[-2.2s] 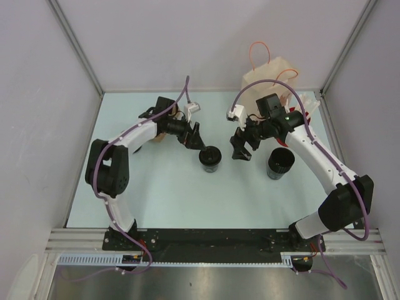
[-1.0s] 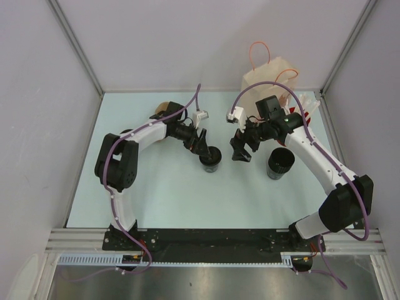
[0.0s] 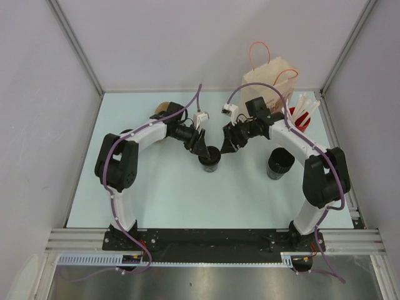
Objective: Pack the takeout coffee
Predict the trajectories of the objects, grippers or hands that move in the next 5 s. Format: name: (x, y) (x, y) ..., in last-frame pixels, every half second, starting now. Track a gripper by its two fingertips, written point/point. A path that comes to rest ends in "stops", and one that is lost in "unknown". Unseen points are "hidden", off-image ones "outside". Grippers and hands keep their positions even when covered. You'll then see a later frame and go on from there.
robot's right gripper: (222, 152)/(227, 146) (220, 150)/(222, 149) (218, 152)/(221, 151) (218, 152)/(219, 152) (218, 152)/(221, 152) (216, 146)/(220, 145) (213, 146)/(215, 146) stops

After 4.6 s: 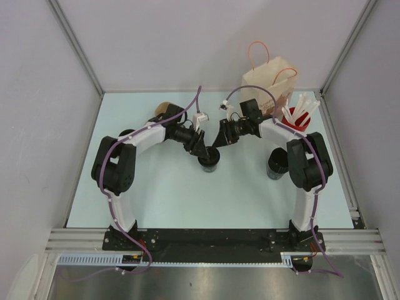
robot's right gripper: (213, 147)/(215, 146) (212, 147)/(215, 146) (210, 149)/(213, 146) (211, 150)/(214, 146) (211, 150)/(215, 147) (212, 150)/(216, 146) (219, 151)/(227, 144) (221, 157)/(228, 151) (221, 155)/(227, 152) (222, 154)/(225, 154) (221, 155)/(224, 154)

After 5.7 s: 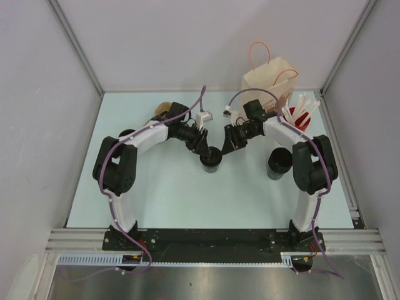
robot's left gripper: (206, 152)/(210, 155) (206, 152)/(210, 156) (206, 152)/(209, 155) (205, 152)/(209, 156) (204, 152)/(208, 156) (204, 151)/(208, 155) (199, 152)/(205, 157) (199, 149)/(206, 154) (199, 146)/(207, 151) (183, 138)/(192, 143) (189, 145)/(198, 150)
robot's right gripper: (222, 153)/(225, 152) (219, 149)/(222, 147) (218, 150)/(221, 149) (217, 151)/(221, 148) (216, 150)/(222, 146) (216, 142)/(224, 138) (216, 151)/(224, 149) (215, 152)/(223, 149) (215, 153)/(225, 150) (219, 160)/(226, 158) (213, 166)/(219, 163)

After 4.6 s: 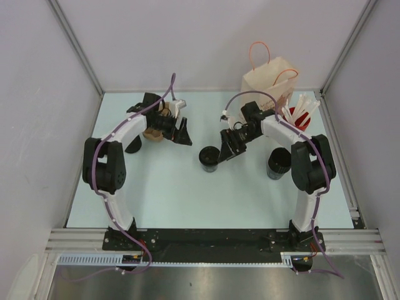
robot's left gripper: (183, 139)/(192, 144) (190, 146)/(199, 150) (192, 150)/(200, 155) (190, 155)/(199, 160) (189, 155)/(197, 160) (188, 154)/(196, 159) (191, 151)/(198, 155) (193, 151)/(199, 154) (195, 152)/(199, 153) stops
robot's right gripper: (219, 161)/(226, 159) (213, 166)/(219, 163) (214, 160)/(221, 157) (212, 154)/(219, 151) (211, 154)/(218, 151) (211, 152)/(216, 151) stops

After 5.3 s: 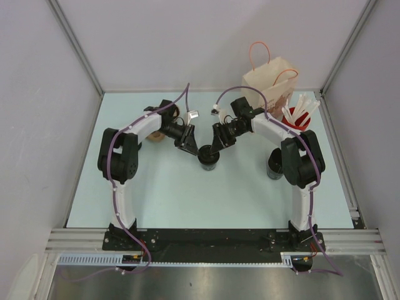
robot's left gripper: (197, 157)/(199, 157) (193, 155)/(200, 155) (196, 152)/(200, 152) (198, 146)/(202, 146) (194, 151)/(196, 151) (194, 152)/(197, 151) (196, 154)/(198, 153) (196, 155)/(197, 155) (196, 159)/(198, 158) (195, 143)/(200, 145) (188, 134)/(196, 137)

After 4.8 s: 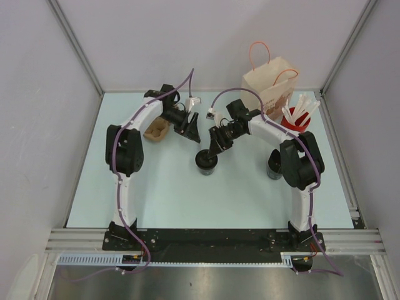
robot's left gripper: (193, 139)/(200, 141) (181, 129)/(190, 133) (173, 127)/(183, 133) (162, 128)/(174, 135) (147, 131)/(162, 141) (140, 136)/(156, 146) (136, 144)/(153, 156) (135, 148)/(153, 160) stops
robot's right gripper: (209, 157)/(212, 155) (208, 158)/(215, 154) (212, 155)/(221, 150) (213, 148)/(222, 142) (212, 147)/(221, 136) (224, 148)/(231, 129) (215, 168)/(219, 148) (207, 166)/(211, 147) (204, 166)/(207, 147) (203, 168)/(206, 149) (204, 166)/(206, 151)

